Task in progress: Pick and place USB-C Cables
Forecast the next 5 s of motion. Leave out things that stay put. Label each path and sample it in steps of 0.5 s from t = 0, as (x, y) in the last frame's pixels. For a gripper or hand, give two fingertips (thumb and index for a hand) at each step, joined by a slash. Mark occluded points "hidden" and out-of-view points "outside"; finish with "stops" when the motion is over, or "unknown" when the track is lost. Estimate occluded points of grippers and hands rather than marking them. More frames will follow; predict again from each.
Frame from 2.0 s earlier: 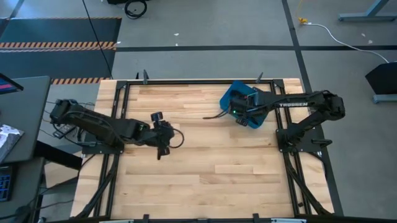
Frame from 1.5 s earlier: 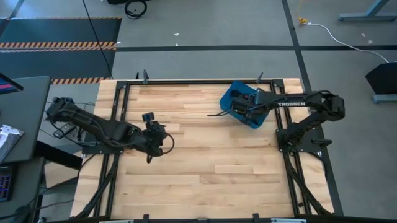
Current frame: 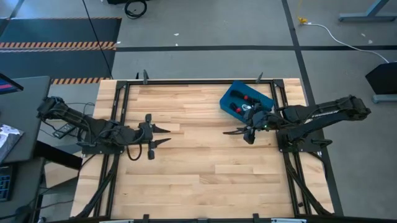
blue plastic bin: (246, 104) (246, 104) (246, 104) (246, 104) (246, 104) (246, 104) (241, 107) (221, 115) (205, 121) (198, 128) (203, 126)
long black cable with red tie: (245, 97) hidden hidden hidden hidden (245, 98) (240, 101) (217, 108) (200, 114) (197, 120) (207, 118)
short black cable with red tie: (240, 111) hidden hidden hidden (240, 111) hidden hidden (219, 125) (202, 132) (197, 139) hidden
robot's right gripper: (237, 129)/(240, 118) (237, 123)/(242, 114) (221, 114)/(225, 104) (229, 110)/(233, 102) (234, 115)/(238, 107) (240, 120)/(243, 112) (237, 124)/(238, 121) (225, 135)/(225, 135) (211, 139)/(211, 139) (203, 146)/(203, 146) (205, 145)/(205, 145)

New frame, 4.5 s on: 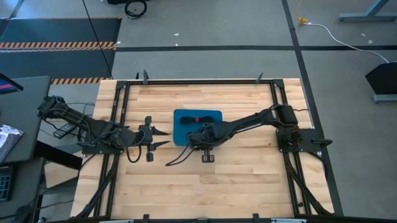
long black cable with red tie: (197, 120) (207, 118) (201, 123) stops
robot's left gripper: (170, 134)/(170, 141) (170, 136)/(170, 142) (170, 136)/(170, 142) (170, 136)/(170, 142) (170, 136)/(170, 142) (170, 136)/(170, 142) (170, 136)/(170, 142) (170, 136)/(170, 142) (169, 136)/(169, 143) (169, 140)/(169, 141) (160, 141)/(160, 141)
robot's right gripper: (203, 146)/(203, 146) (205, 145)/(205, 145) (204, 149)/(204, 149) (204, 149)/(204, 148) (204, 150)/(204, 149) (204, 150)/(204, 150) (203, 152)/(203, 149) (198, 151)/(197, 146) (201, 138)/(201, 134) (204, 128)/(204, 128) (214, 124)/(214, 124)

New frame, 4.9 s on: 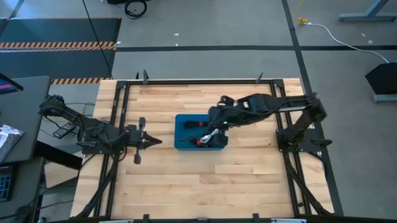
robot's left gripper: (162, 142)/(162, 142) (156, 139)/(156, 139) (156, 140)/(156, 141) (155, 138)/(155, 139) (154, 139)/(154, 139) (156, 135)/(156, 135) (158, 134)/(158, 134) stops
robot's right gripper: (211, 123)/(211, 123) (228, 130)/(228, 130) (237, 138)/(237, 138) (240, 141)/(240, 141) (240, 140)/(240, 140) (240, 139)/(240, 139) (239, 139)/(239, 139) (238, 137)/(238, 137) (239, 136)/(239, 136) (243, 133)/(243, 133) (246, 133)/(246, 133)

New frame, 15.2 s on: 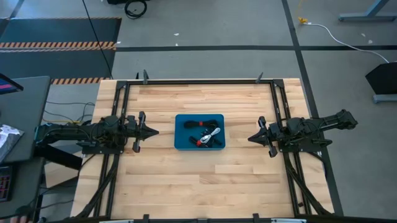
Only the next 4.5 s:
human hand: (2, 221)/(15, 217) (6, 216)/(18, 209) (9, 211)/(19, 206) (10, 209)/(20, 205) (11, 209)/(21, 205) (11, 209)/(21, 205) (11, 209)/(21, 206) (12, 212)/(22, 209) stops

